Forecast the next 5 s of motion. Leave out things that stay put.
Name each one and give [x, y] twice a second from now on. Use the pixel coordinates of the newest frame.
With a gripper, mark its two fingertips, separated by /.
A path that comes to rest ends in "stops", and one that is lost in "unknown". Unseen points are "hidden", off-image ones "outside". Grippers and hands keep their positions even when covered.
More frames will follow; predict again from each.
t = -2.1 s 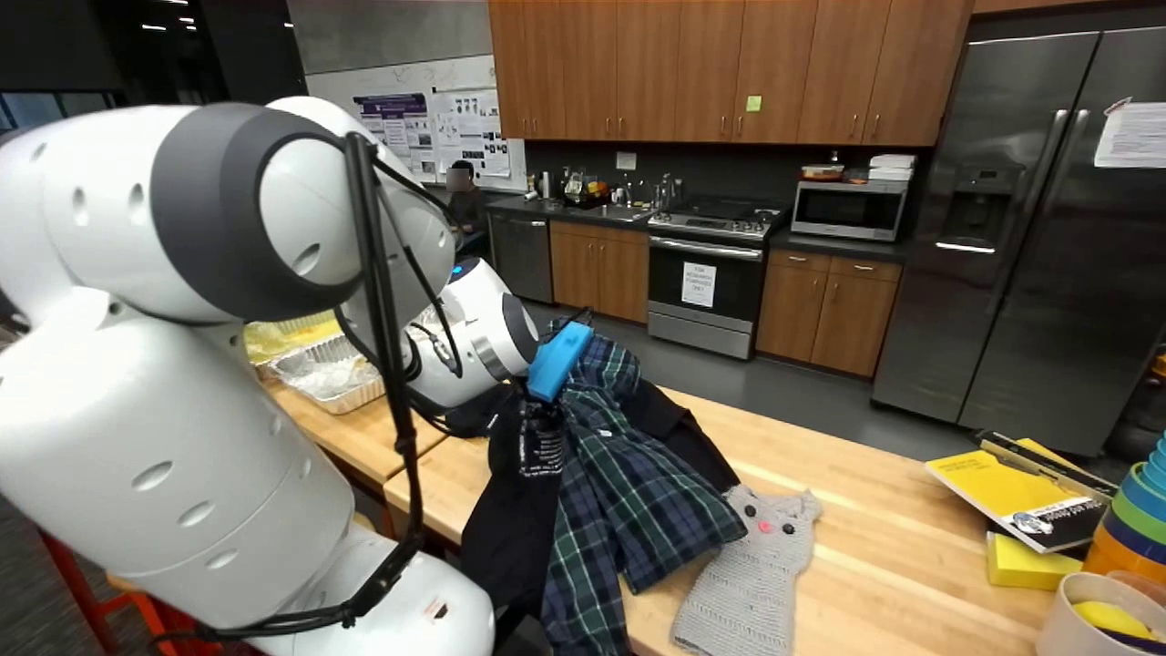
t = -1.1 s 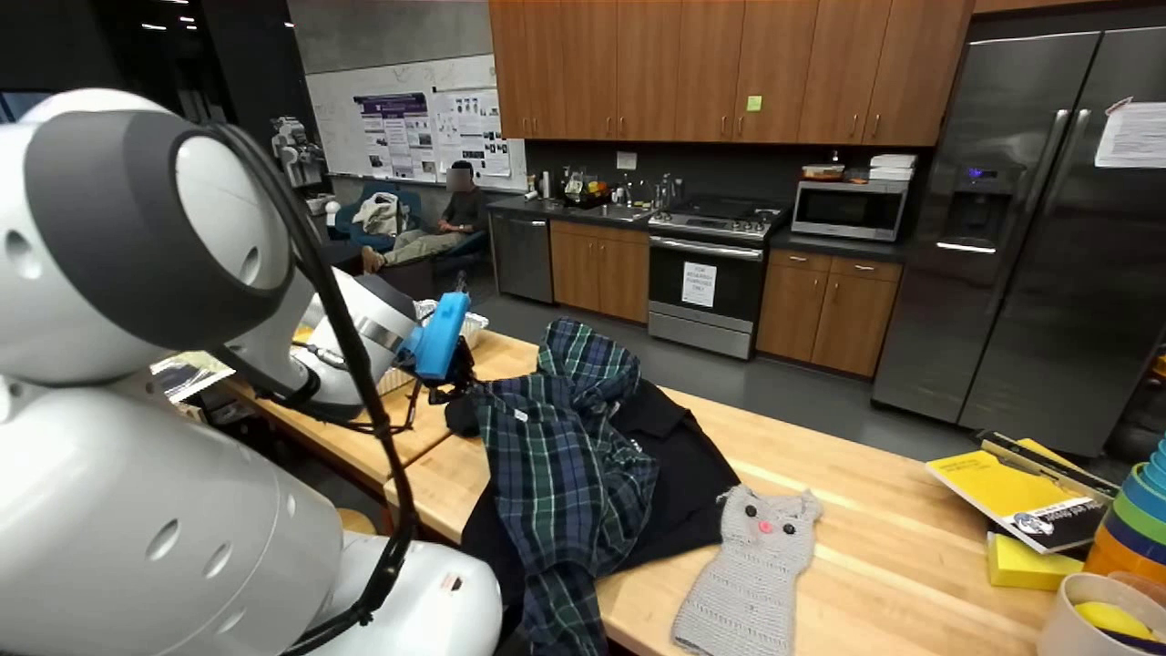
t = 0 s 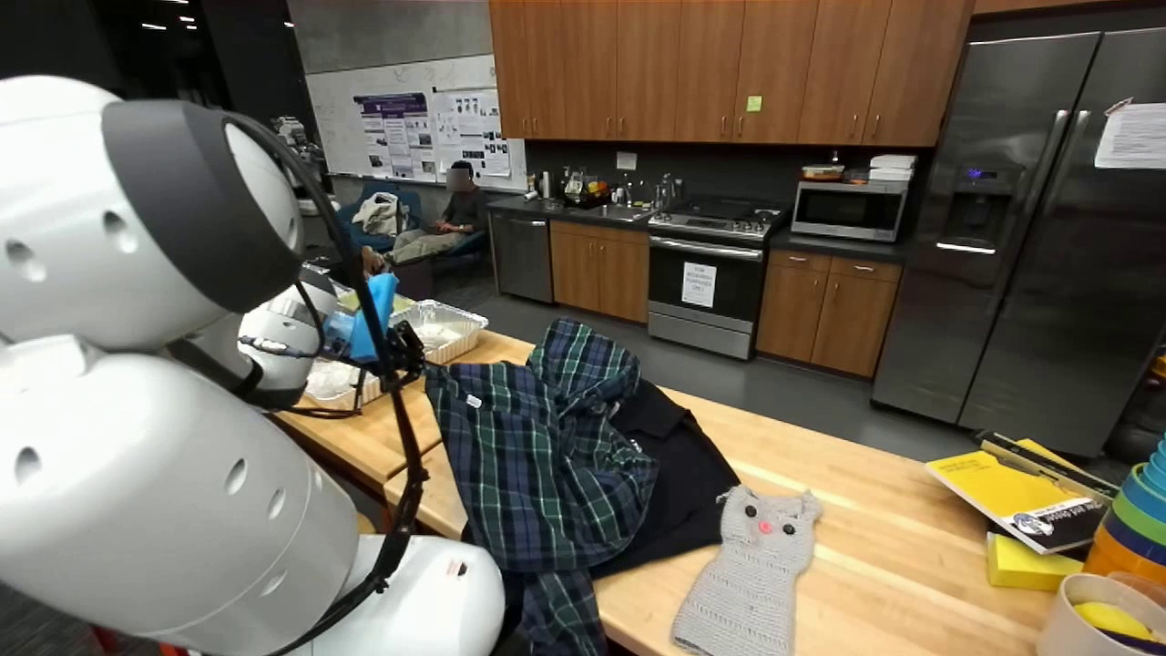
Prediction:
gripper: [441, 371]/[441, 372] [418, 369]/[418, 370] [418, 378]/[417, 383] [435, 367]/[430, 394] [496, 353]/[478, 394] [527, 347]/[504, 388] [492, 329]/[472, 372] [472, 310]/[449, 353] [543, 309]/[508, 341] [625, 354]/[579, 369] [641, 385]/[594, 390]

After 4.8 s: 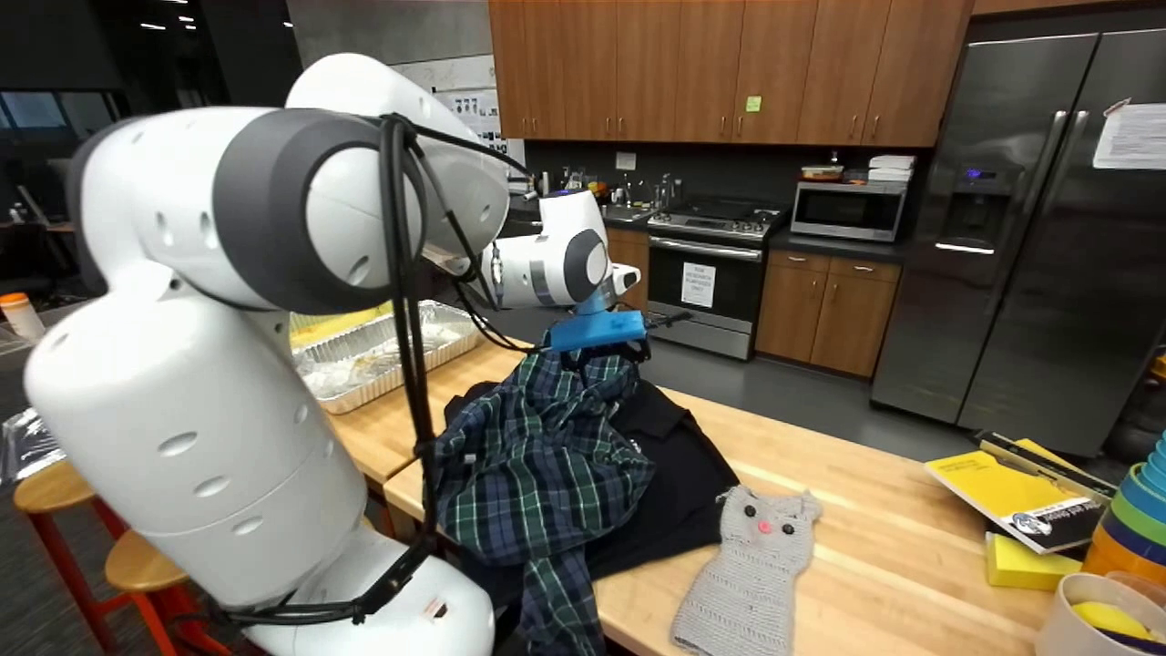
gripper: [637, 381]/[590, 387] [649, 386]/[603, 389] [647, 377]/[604, 381] [624, 382]/[584, 389] [623, 410]/[584, 415] [628, 404]/[589, 410] [633, 400]/[592, 408] [645, 425]/[602, 429] [632, 431]/[590, 434] [633, 430]/[593, 432] [634, 417]/[594, 419]

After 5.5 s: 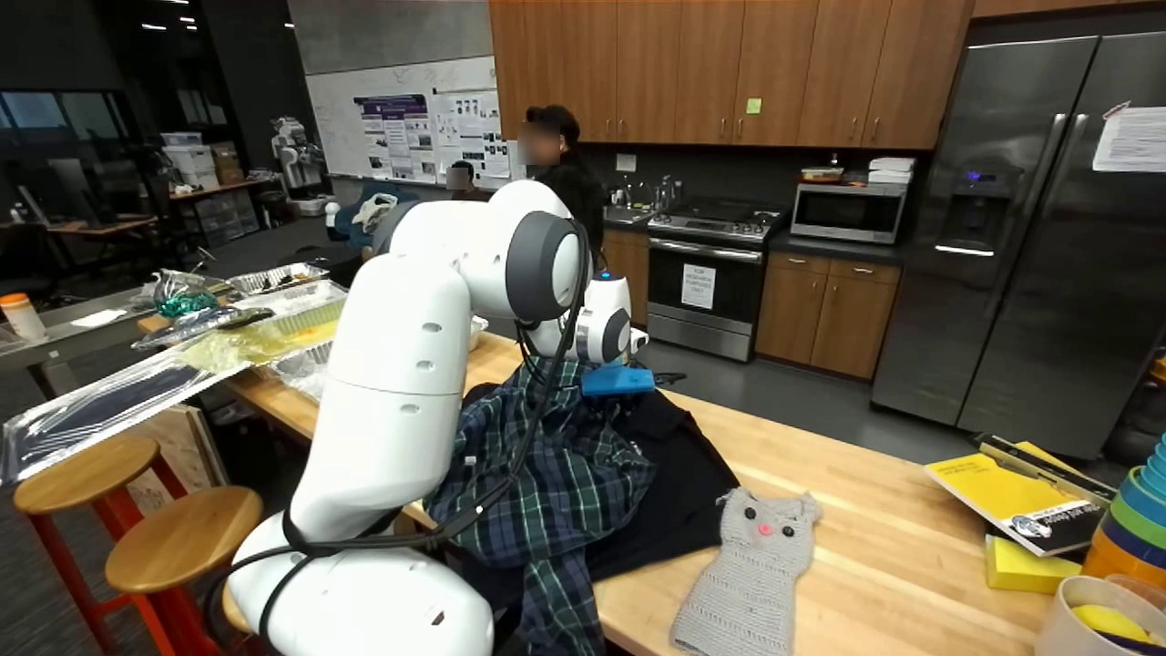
green and navy plaid shirt: [541, 483] [541, 483] [547, 483] [559, 481] [570, 479] [578, 482] stops
gripper: [624, 421]/[606, 422] [614, 423]/[611, 423] [621, 418]/[618, 418] [666, 414]/[663, 414] [714, 435]/[709, 434] [741, 459]/[735, 458] [744, 457]/[711, 453] [711, 414]/[663, 426] [698, 375]/[654, 398] [697, 342]/[657, 365] [683, 330]/[647, 353]

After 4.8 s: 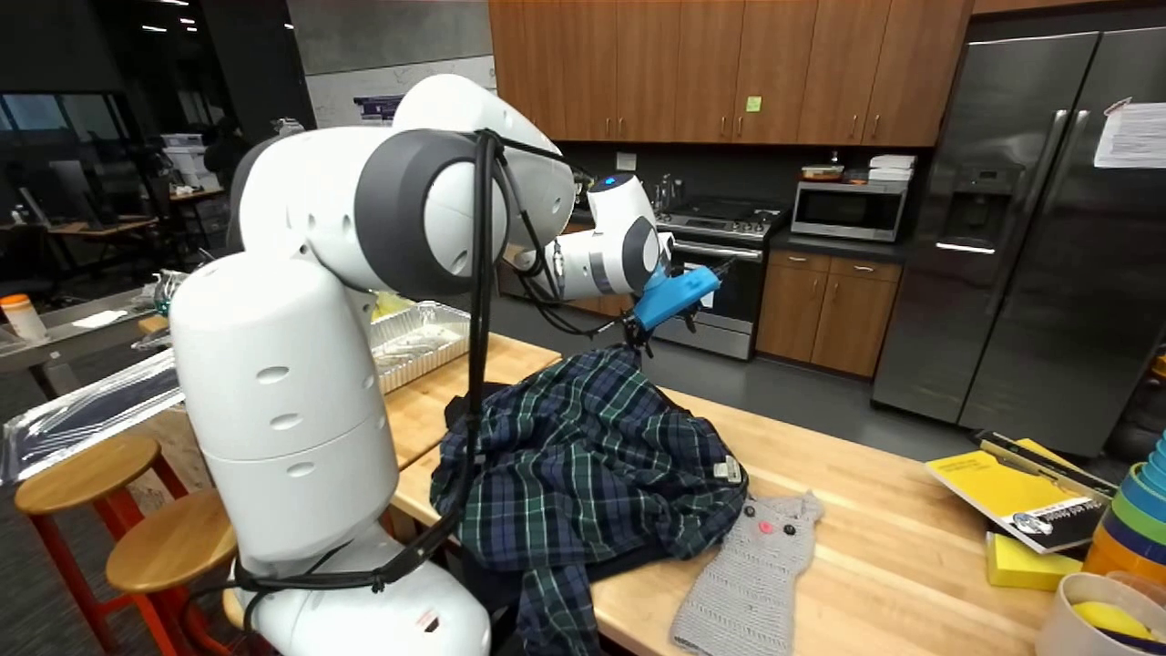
gripper: [691, 332]/[652, 355] [661, 338]/[627, 358] [629, 355]/[596, 372] [649, 355]/[616, 370] [658, 352]/[625, 365] [647, 372]/[616, 383] [629, 385]/[613, 391] [617, 374]/[614, 375] [581, 395]/[579, 397] [580, 407]/[568, 416] [607, 371]/[578, 391]

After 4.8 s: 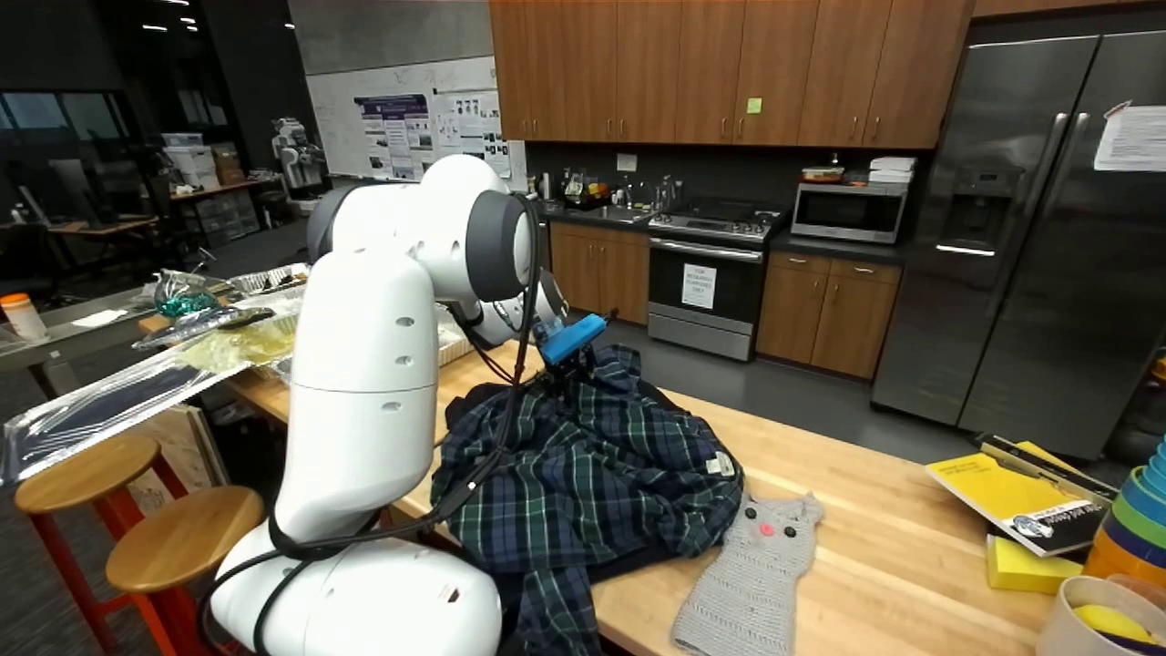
gripper: [593, 387]/[572, 403] [625, 360]/[590, 381] [625, 372]/[584, 376] [638, 357]/[597, 358] [635, 357]/[596, 357] [626, 369]/[589, 366] [628, 388]/[593, 385] [619, 397]/[605, 396] [621, 387]/[619, 387] [648, 360]/[646, 360] [679, 335]/[677, 335]

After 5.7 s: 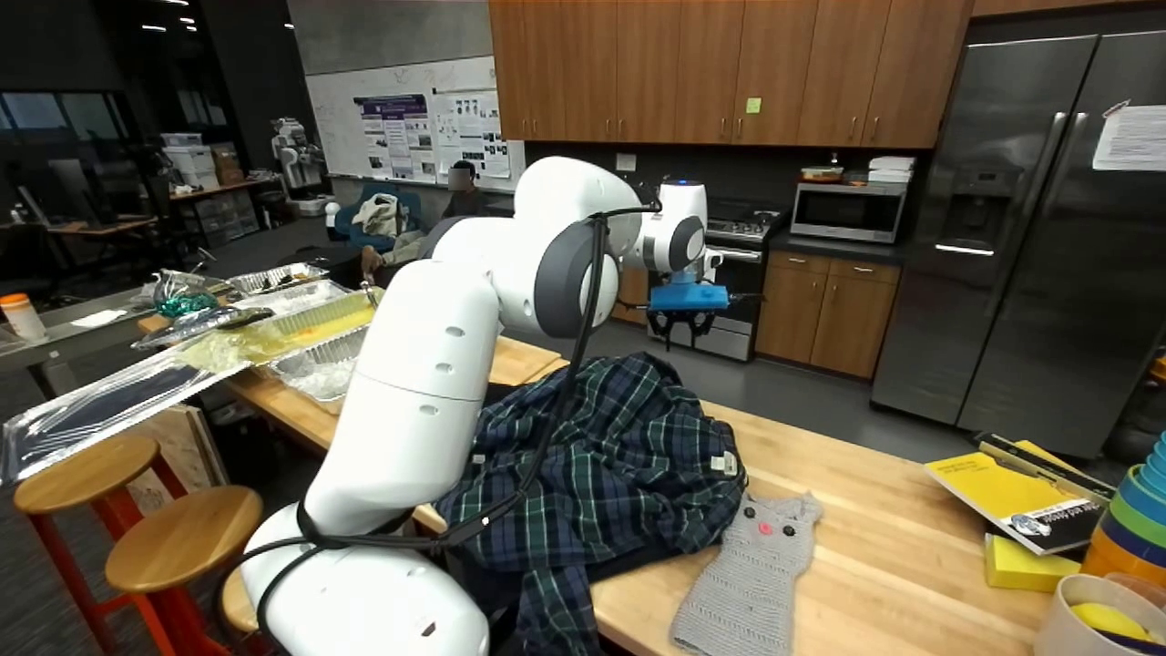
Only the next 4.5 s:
gripper: [692, 349]/[670, 349] [691, 376]/[650, 384] [669, 382]/[629, 398] [615, 376]/[577, 399] [561, 340]/[526, 367] [539, 329]/[504, 356] [539, 329]/[504, 356] [539, 329]/[504, 356] [531, 329]/[496, 355] [487, 331]/[455, 355]

